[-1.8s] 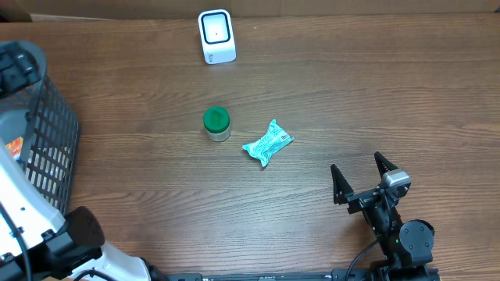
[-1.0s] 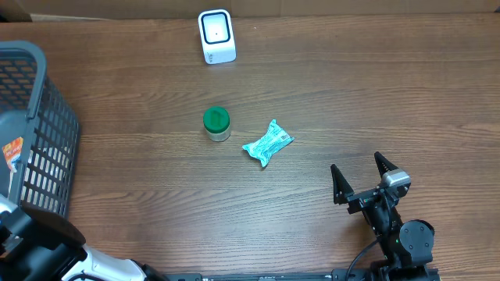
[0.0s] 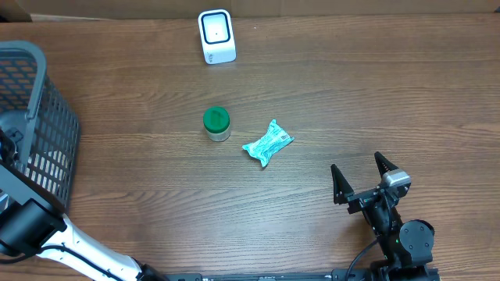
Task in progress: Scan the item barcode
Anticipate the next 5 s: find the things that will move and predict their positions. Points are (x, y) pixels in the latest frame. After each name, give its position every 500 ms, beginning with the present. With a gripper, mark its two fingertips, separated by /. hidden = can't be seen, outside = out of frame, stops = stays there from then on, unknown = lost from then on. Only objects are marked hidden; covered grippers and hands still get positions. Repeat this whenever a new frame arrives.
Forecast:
orange tissue pack: hidden hidden (81, 39) (194, 76) (280, 130) (298, 143) stops
robot's left gripper: (17, 160)/(23, 156) outside (41, 55)/(42, 54) (254, 93)/(255, 93) (292, 125)/(301, 129) (276, 111)/(296, 118) (96, 42)/(128, 34) outside outside/(3, 137) (9, 183)/(42, 156) (18, 190)/(52, 165)

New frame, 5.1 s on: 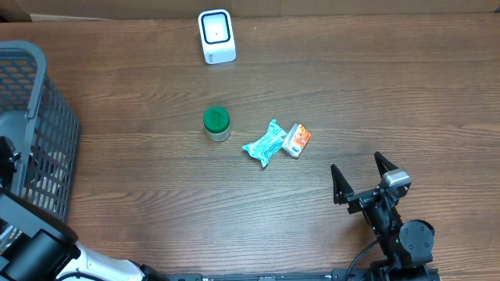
beige flat pouch: (36, 181) (33, 184) (30, 183) (18, 165) (9, 111) (17, 64) (85, 85) (136, 107) (145, 110) (146, 113) (157, 119)
robot's left gripper: (19, 192)/(53, 168) (17, 206)/(52, 181) (27, 193)/(39, 184) (19, 181)/(30, 172) outside outside (87, 82)/(99, 78) (164, 115)/(167, 114) (148, 101)/(150, 100) (135, 101)/(135, 101) (161, 128)/(161, 128)

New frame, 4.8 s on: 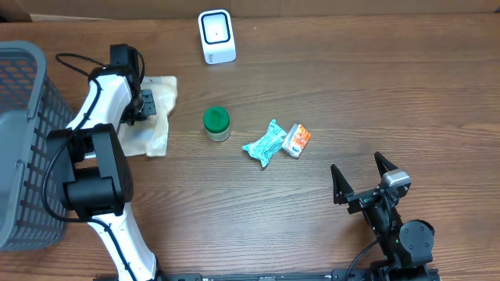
beige flat pouch: (146, 116) (172, 123) (199, 131) (209, 133) stops
green-lidded jar: (217, 124) (229, 127) (241, 130) (245, 131) stops
robot's left gripper: (142, 119)/(142, 119) (194, 129)/(194, 129) (179, 115)/(188, 111) (79, 46)/(113, 33) outside outside outside outside outside outside (34, 145)/(34, 145)

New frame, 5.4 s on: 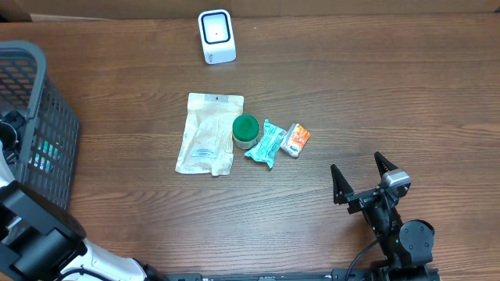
teal tissue pack: (45, 155) (44, 160) hidden hidden hidden (234, 69) (301, 114) (315, 146) (323, 164) stops
robot's left gripper: (26, 139)/(27, 138) (33, 155)/(55, 145) (52, 154)/(53, 154) (23, 132)/(24, 131) (42, 45)/(44, 44) (251, 74)/(252, 74) (310, 118)/(310, 119) (311, 132)/(329, 138) (282, 96)/(303, 100) (117, 59)/(150, 52) (79, 67)/(127, 61)

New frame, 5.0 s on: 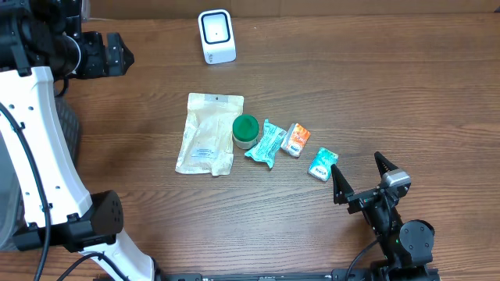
teal tissue pack: (323, 164) (323, 164) (323, 164) (323, 164) (323, 165) (323, 165) (329, 166) (333, 166) (333, 165) (330, 165) (327, 166)
robot's right gripper: (332, 168)/(372, 156) (327, 173)/(364, 158) (330, 173)/(367, 158) (325, 148)/(362, 146) (318, 161)/(330, 166) (294, 163)/(299, 165) (321, 175)/(325, 177) (342, 144)/(352, 146) (350, 166)/(358, 169) (342, 167)/(346, 169) (331, 167)/(341, 168)

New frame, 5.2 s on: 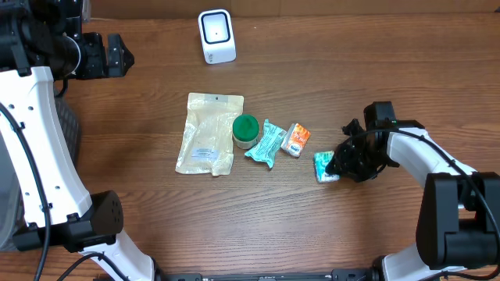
teal tissue pack: (326, 166) (320, 169) (298, 100) (301, 60) (290, 72) (279, 84) (288, 79) (291, 53) (241, 7) (223, 5) hidden
robot's right gripper: (327, 172)/(337, 173) (324, 175)/(324, 175) (300, 108)/(300, 108) (302, 74)/(302, 74) (293, 79)/(293, 79) (281, 96)/(281, 96) (284, 116)/(284, 116) (303, 51)/(303, 51) (232, 9)/(232, 9) (233, 20)/(233, 20) (228, 30)/(228, 29)

